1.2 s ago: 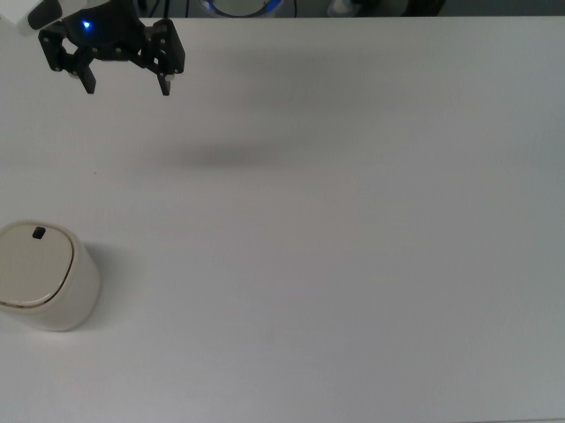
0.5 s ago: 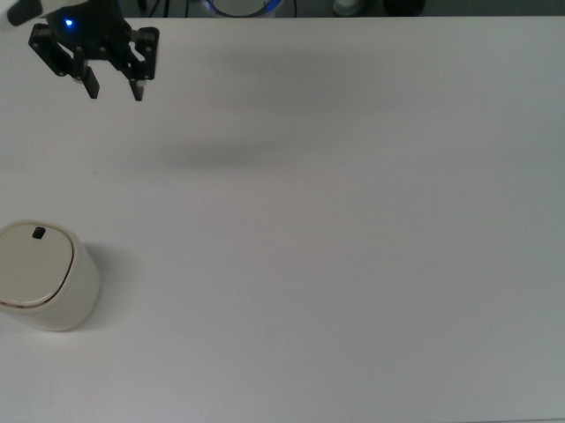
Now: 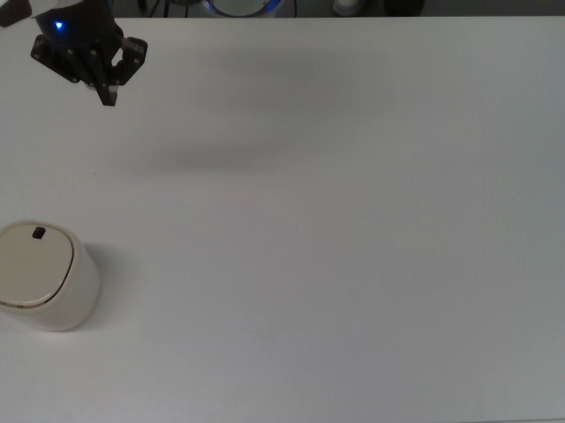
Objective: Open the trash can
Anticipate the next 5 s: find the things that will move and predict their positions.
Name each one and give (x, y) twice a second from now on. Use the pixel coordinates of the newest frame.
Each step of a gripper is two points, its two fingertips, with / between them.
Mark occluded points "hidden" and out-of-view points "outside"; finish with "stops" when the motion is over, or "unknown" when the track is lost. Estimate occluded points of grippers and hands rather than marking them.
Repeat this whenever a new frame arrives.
white trash can lid: (33, 264) (33, 264) (33, 264) (33, 264) (31, 265) (11, 281) stops
gripper: (109, 103)/(116, 104) (91, 165)/(91, 165) (20, 209)/(20, 209) (11, 234)/(12, 234) (10, 239)/(11, 239) outside (31, 125)/(57, 130) (82, 106)/(130, 111) (98, 97)/(166, 102) (110, 95)/(178, 99) (117, 96)/(185, 98)

